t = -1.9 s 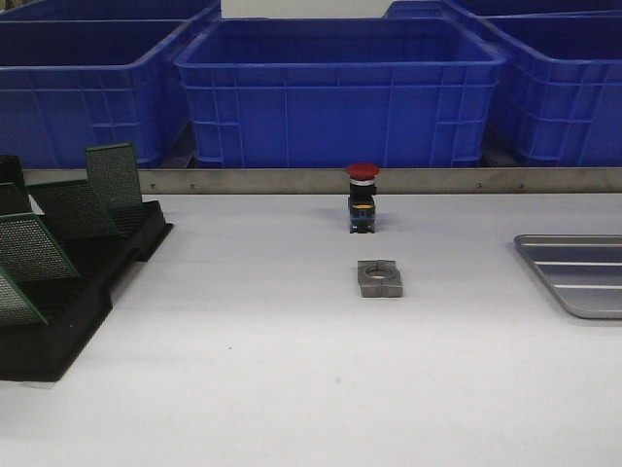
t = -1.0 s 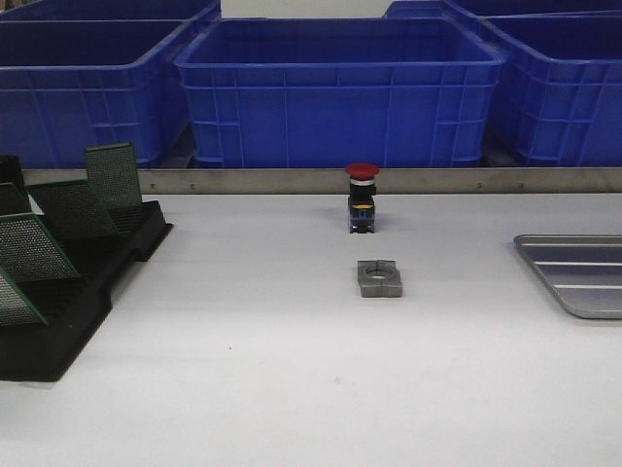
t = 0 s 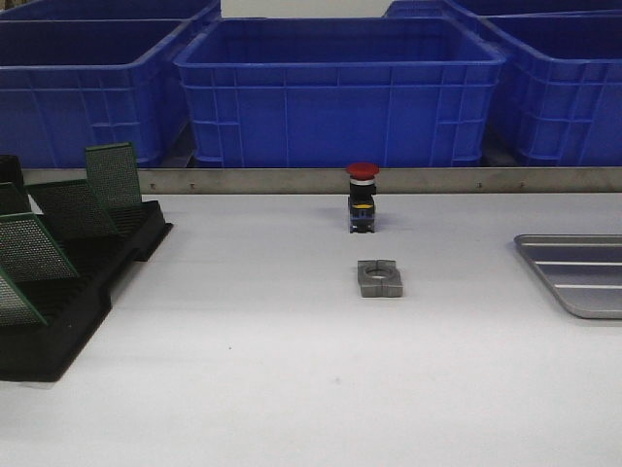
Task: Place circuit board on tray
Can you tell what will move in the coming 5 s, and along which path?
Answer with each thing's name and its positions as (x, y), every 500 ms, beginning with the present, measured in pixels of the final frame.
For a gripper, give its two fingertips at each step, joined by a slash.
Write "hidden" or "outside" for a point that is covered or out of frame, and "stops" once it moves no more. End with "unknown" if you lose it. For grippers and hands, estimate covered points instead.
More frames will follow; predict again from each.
green perforated circuit board: (27, 248) (27, 248) (27, 248) (27, 248) (27, 248) (27, 248) (29, 181) (126, 105) (218, 166) (273, 202) (273, 202)
robot's left gripper: outside outside outside outside (6, 218)/outside (16, 249)/(15, 256) (10, 188)/(10, 189) (105, 117)/(105, 117) (239, 210)/(239, 210) (254, 211)/(254, 212) (254, 211)/(254, 212)

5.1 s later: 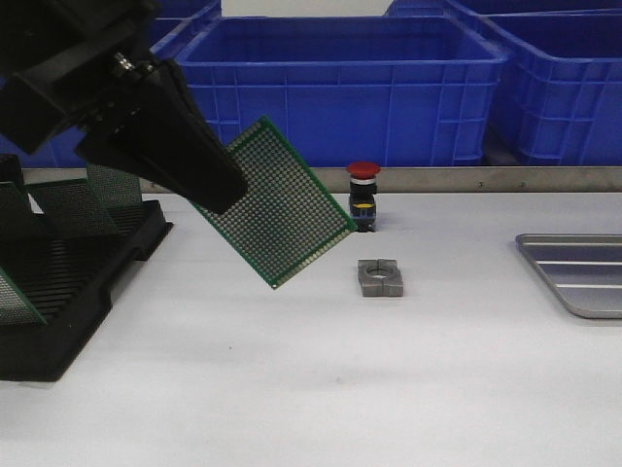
green perforated circuit board: (273, 202) (273, 202) (273, 206) (273, 206) (282, 202) (464, 158) (584, 194) (595, 261) stops
robot's left gripper: (254, 211)/(254, 212) (254, 211)/(254, 212) (255, 215)/(255, 216) (255, 215)/(255, 216) (257, 203)/(255, 220) (255, 197)/(253, 224) (255, 197)/(253, 225) (255, 198)/(253, 225) (209, 173)/(203, 201) (12, 141)/outside outside
robot's right gripper: outside (548, 104)/(593, 103) (316, 202)/(354, 173) (241, 215)/(276, 198) (250, 209)/(251, 208) (462, 155)/(462, 155) (607, 195)/(608, 196) (591, 215)/outside (600, 102)/outside (609, 37)/outside (595, 32)/outside

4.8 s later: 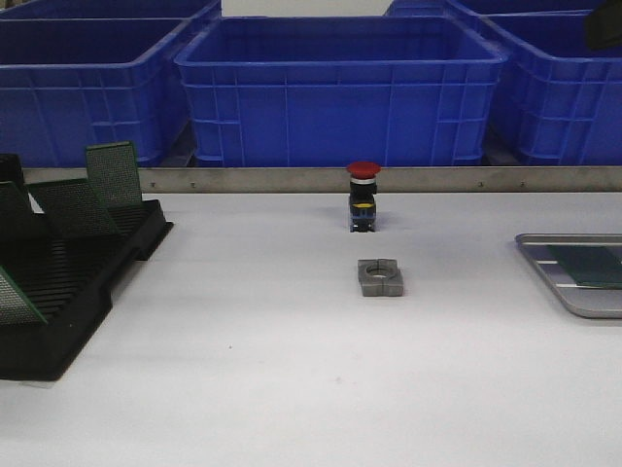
green perforated circuit board: (4, 296) (4, 296) (4, 296) (0, 276) (127, 235) (253, 194) (301, 177) (316, 170) (368, 160) (553, 180) (617, 237)
robot's left gripper: outside (9, 249)/outside (23, 290)/(9, 317) (6, 258)/(5, 259) (184, 111)/(184, 111) (337, 141)/(337, 141) (348, 141)/(348, 141) (347, 140)/(348, 143) (315, 87)/(327, 104) (283, 55)/(297, 66) (283, 55)/(297, 66)
robot's right gripper: (600, 34)/outside (591, 30)/outside (591, 30)/outside (591, 30)/outside (559, 14)/(600, 29) (385, 126)/(409, 108) (330, 229)/(359, 212) (342, 221)/(345, 219) (387, 209)/(388, 209) outside outside

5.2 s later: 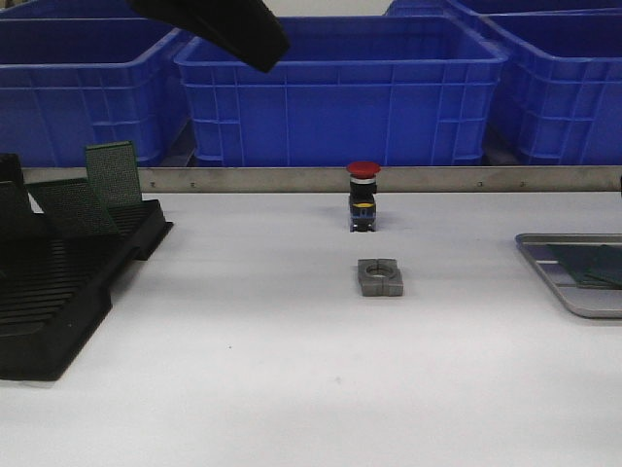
robot's left gripper: (280, 54)/(292, 65) outside outside outside outside outside outside outside outside stops

